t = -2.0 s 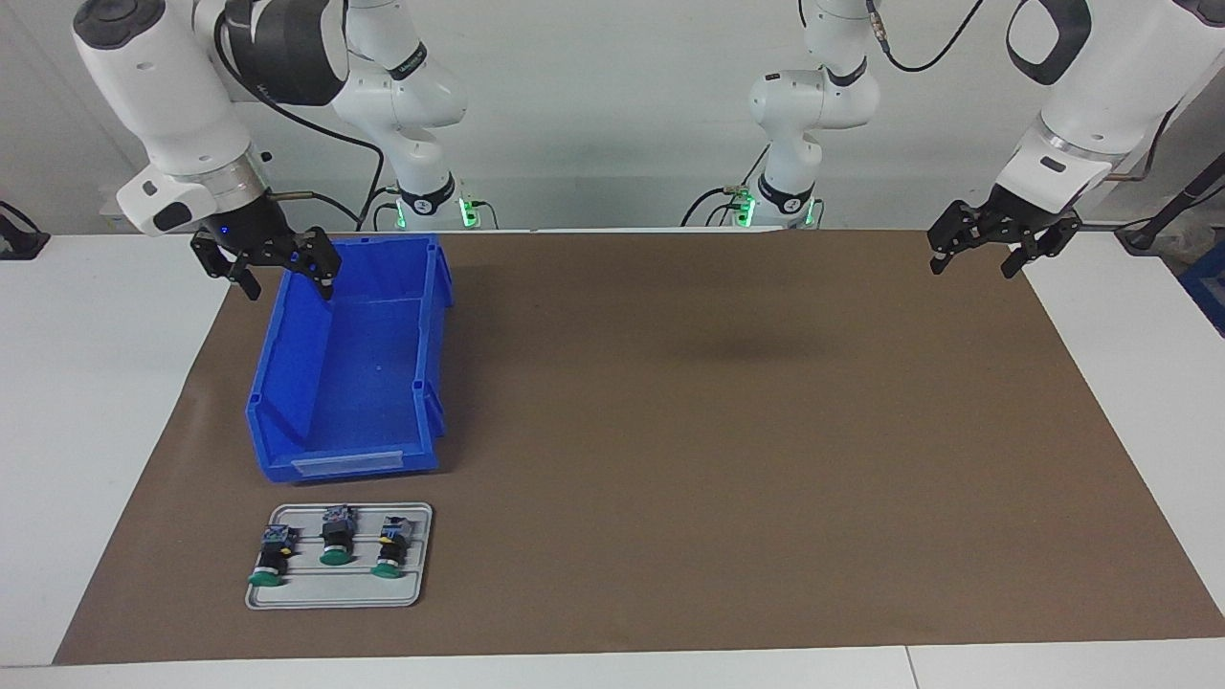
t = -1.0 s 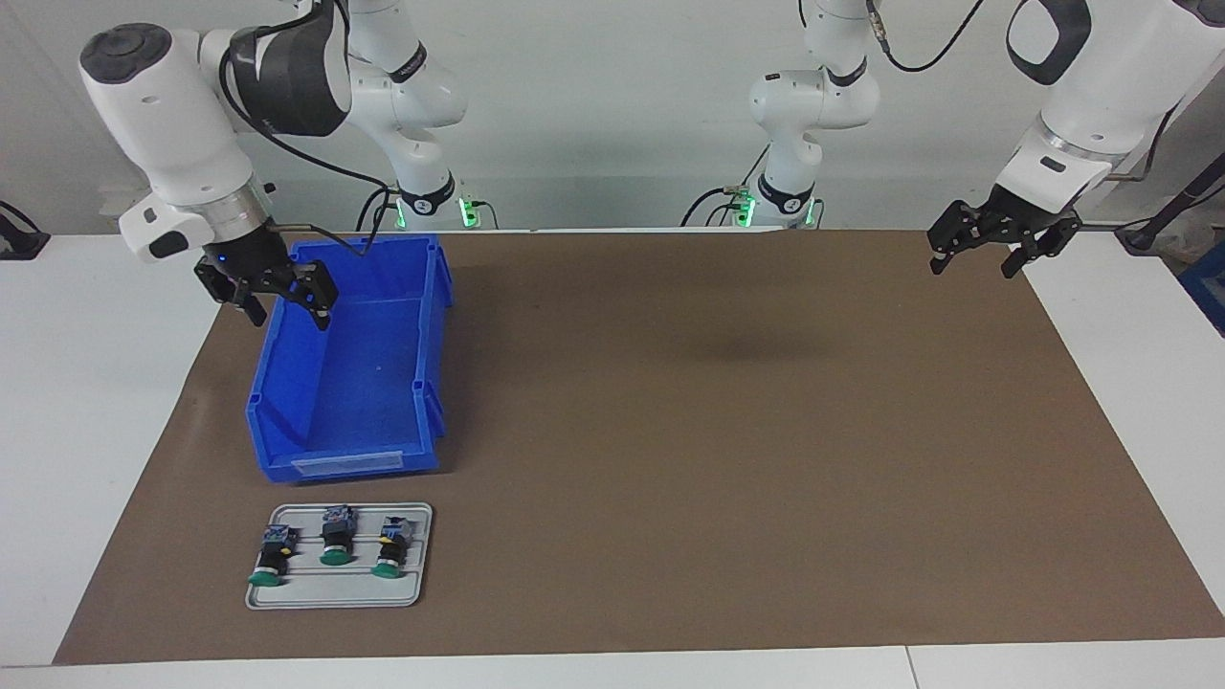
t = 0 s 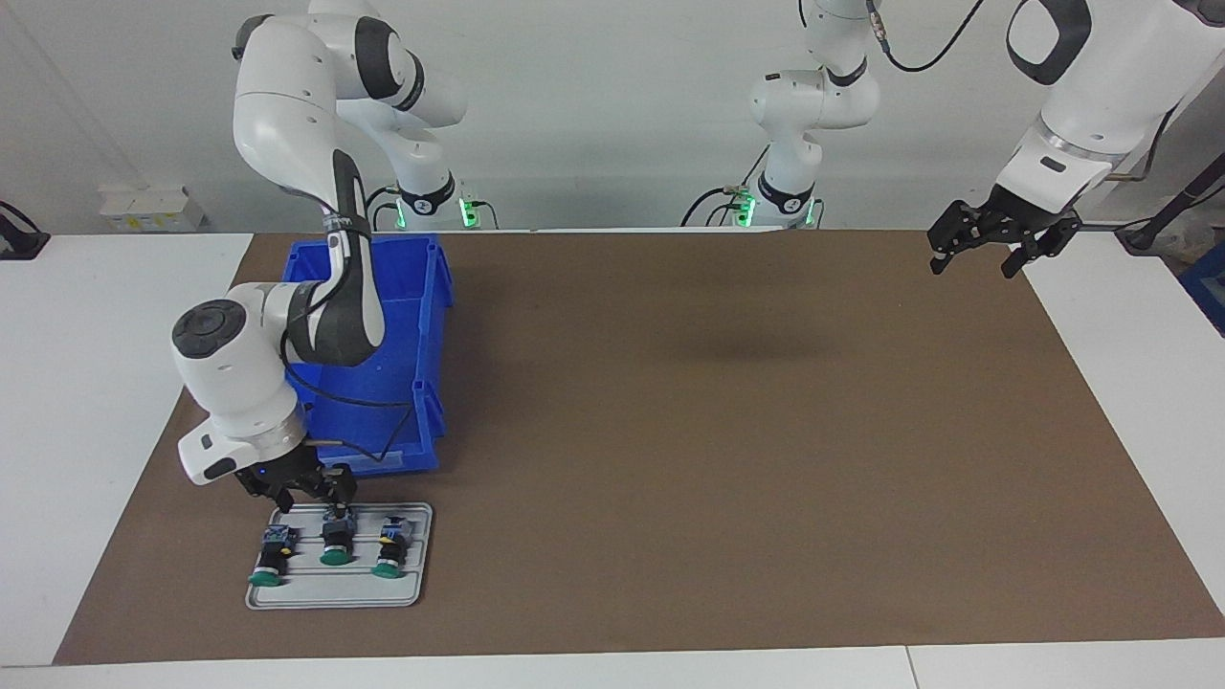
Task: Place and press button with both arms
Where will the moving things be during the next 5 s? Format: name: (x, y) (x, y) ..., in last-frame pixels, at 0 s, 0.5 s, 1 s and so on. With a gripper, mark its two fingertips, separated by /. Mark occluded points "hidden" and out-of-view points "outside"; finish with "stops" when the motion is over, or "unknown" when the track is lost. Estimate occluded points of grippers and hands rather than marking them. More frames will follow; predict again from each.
green push button: (337, 536) (337, 536) (337, 536) (337, 536) (338, 536) (333, 528) (385, 480) (502, 437) (569, 433) (605, 442) (636, 450)
robot's right gripper: (289, 506)/(339, 511) (300, 515)/(348, 518) (310, 529)/(358, 532) (313, 533)/(359, 536) (326, 532)/(357, 534) (324, 522)/(350, 523) (345, 471)/(371, 478) (508, 417)/(527, 434) (620, 414)/(630, 434) (643, 424)/(649, 444) (616, 430)/(625, 469)

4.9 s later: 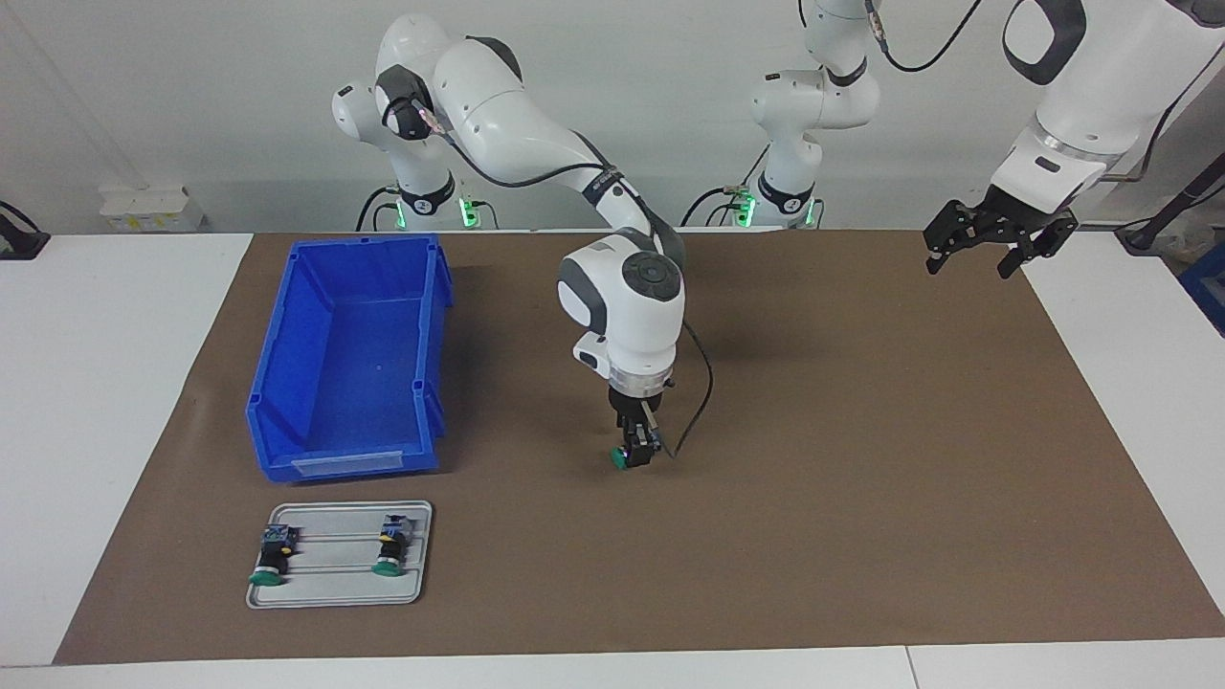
green push button: (636, 450) (637, 450) (637, 450) (637, 450) (637, 450) (637, 450) (637, 450) (637, 450) (637, 450) (643, 448) (682, 426)
robot's left gripper: (937, 267)/(1003, 271) (927, 266)/(998, 283) (880, 287)/(945, 323) (796, 355)/(845, 401) (703, 395)/(742, 442) (652, 424)/(685, 467) (621, 436)/(651, 476) (622, 442)/(651, 479) (620, 447)/(646, 480) (624, 458)/(635, 472) (660, 425)/(673, 441)
robot's right gripper: (622, 428)/(631, 464) (527, 422)/(541, 463) (360, 366)/(390, 393) (292, 312)/(334, 320) (297, 291)/(360, 291) (284, 292)/(349, 292) stops

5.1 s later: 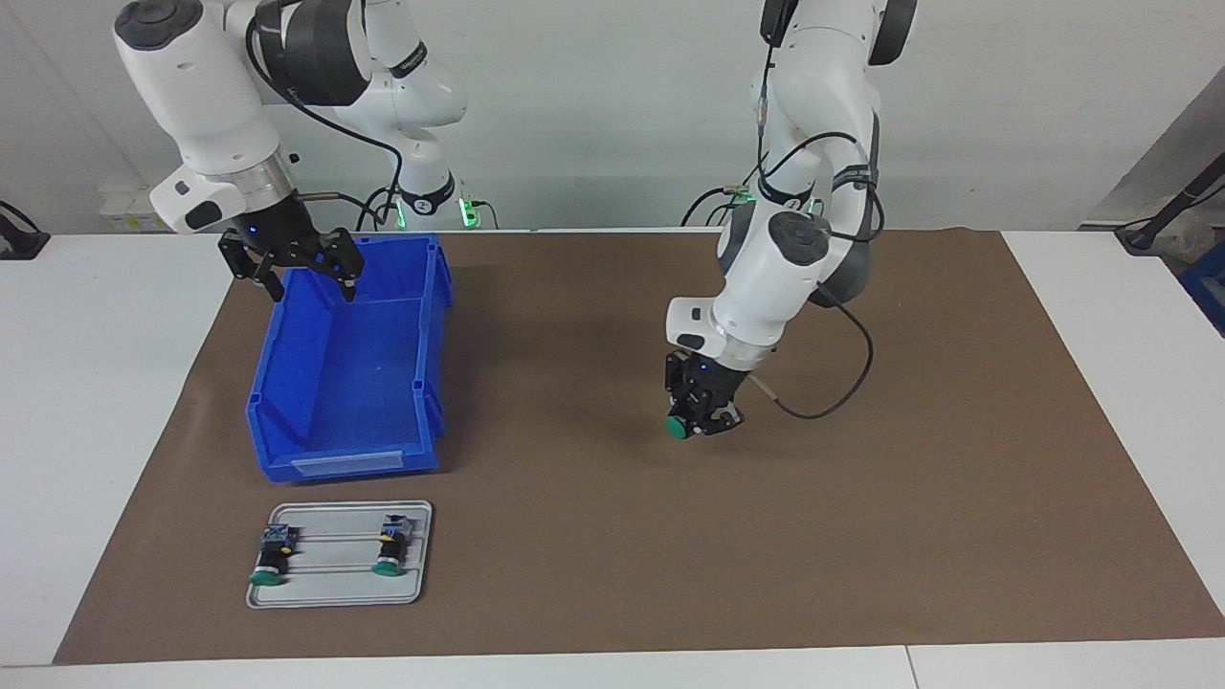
green push button: (691, 421) (743, 409) (745, 413) (727, 405) (707, 396) (685, 389) (685, 379) (690, 383) stops
robot's left gripper: (673, 420)/(686, 435) (730, 401)/(742, 417) (734, 408)/(747, 424) (719, 403)/(732, 419) (697, 394)/(709, 408) (672, 386)/(684, 399) (674, 374)/(686, 387) (676, 370)/(688, 383) (682, 366)/(705, 389) (703, 364)/(725, 388) (734, 361)/(754, 386)

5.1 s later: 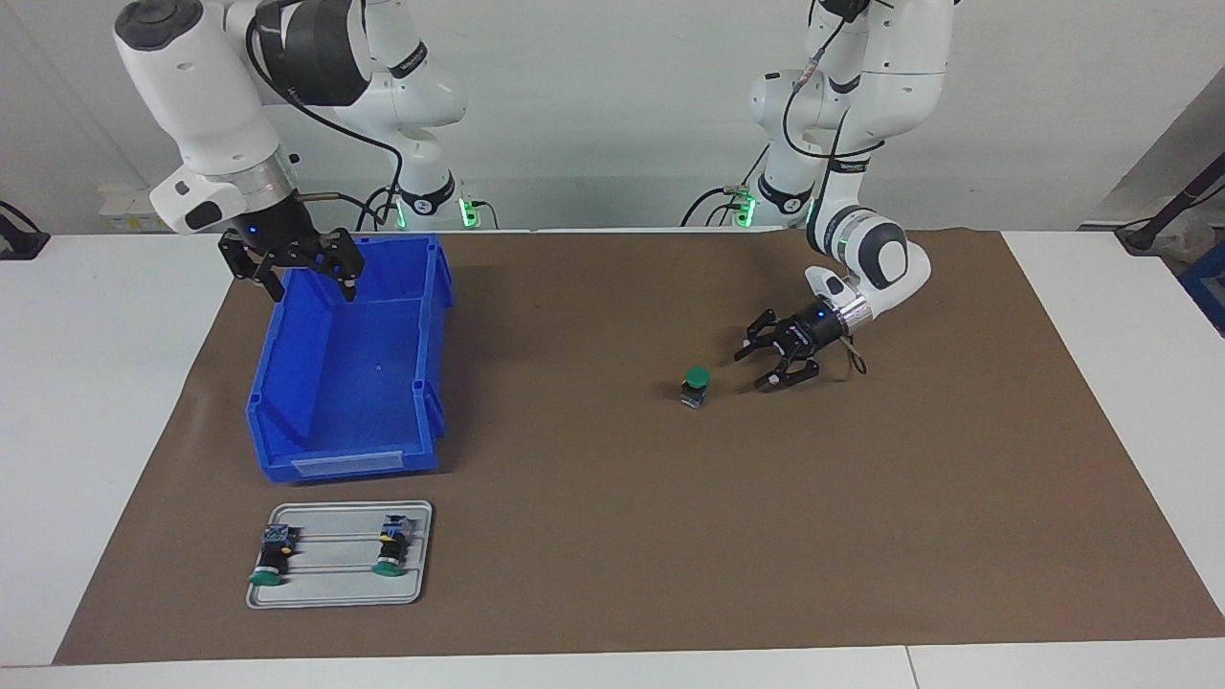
robot's left gripper: (738, 361)/(757, 386) (764, 361)/(783, 388) (785, 352)/(804, 378) (796, 338)/(817, 365) (777, 337)/(803, 359) (747, 355)/(755, 359) (722, 366)/(723, 366) (699, 382)/(699, 382) (700, 381)/(700, 382) (725, 353)/(745, 361) (809, 335)/(868, 347)

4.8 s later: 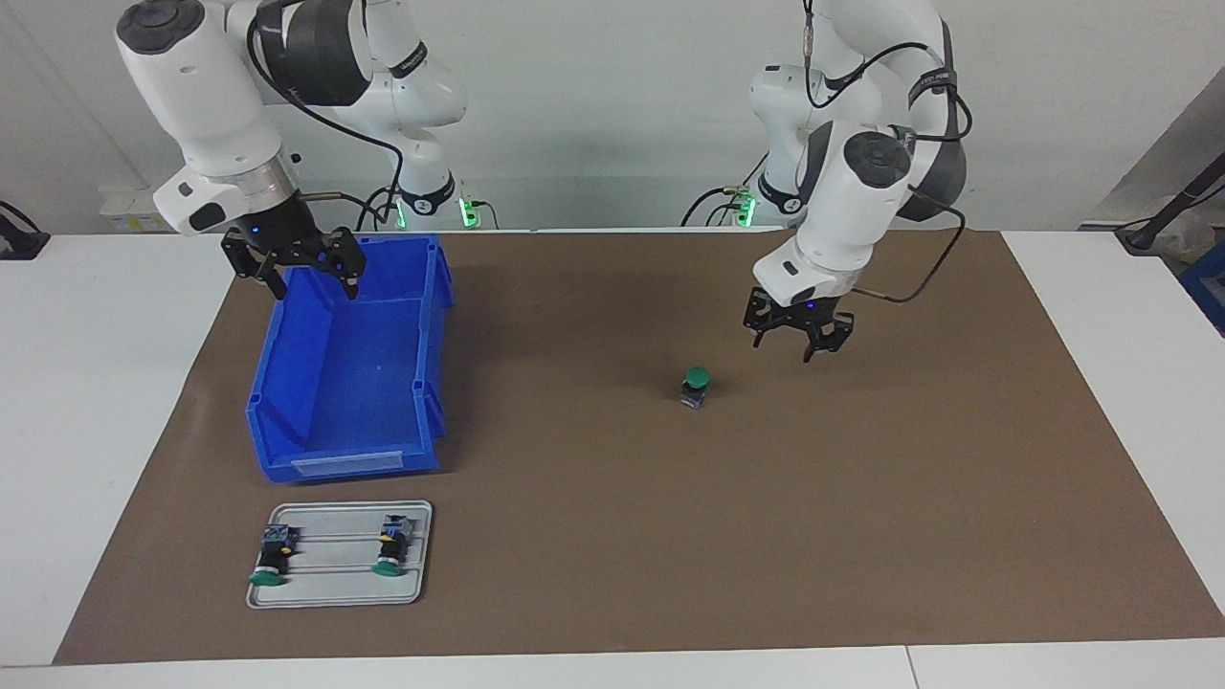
green push button: (695, 387) (695, 387) (695, 387) (695, 387) (695, 387) (695, 387) (695, 387) (695, 387) (696, 387) (694, 389) (667, 387)
robot's left gripper: (762, 344)/(808, 357) (867, 313)/(928, 319) (935, 269)/(1001, 273) (938, 258)/(1007, 263) (925, 254)/(991, 260) (923, 251)/(988, 256) (927, 251)/(992, 256) stops
robot's right gripper: (285, 294)/(351, 293) (324, 285)/(391, 280) (402, 276)/(468, 271) (550, 304)/(609, 298) (635, 344)/(688, 342) (669, 382)/(715, 383) (678, 386)/(720, 385) (681, 388)/(716, 387) (687, 389)/(711, 389) (685, 390)/(709, 390) (670, 397)/(694, 398)

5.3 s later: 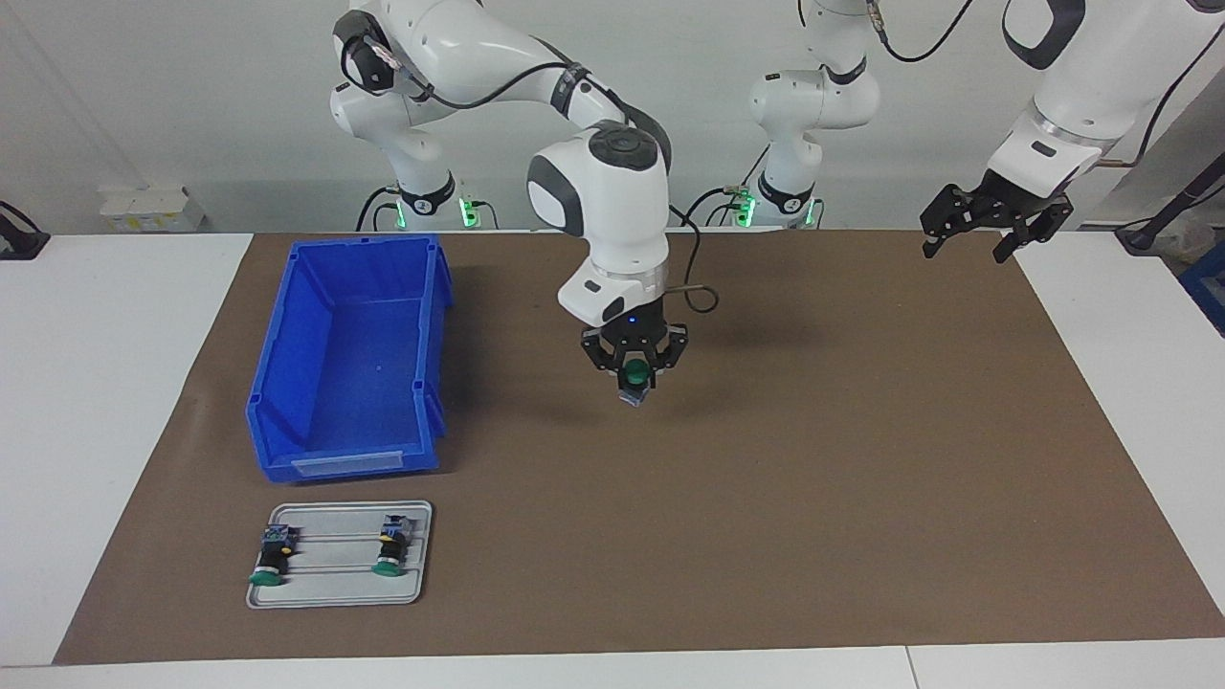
green push button: (634, 383) (507, 367) (382, 364) (356, 364) (364, 395) (361, 403) (358, 411) (359, 411) stops
robot's right gripper: (620, 384)/(648, 383) (484, 369)/(514, 368) (357, 365)/(386, 360) (341, 369)/(368, 361) (351, 398)/(377, 391) (346, 404)/(372, 397) (344, 416)/(369, 408) (346, 416)/(370, 407) (349, 417)/(373, 407) (356, 417)/(380, 406) (352, 417)/(383, 404)

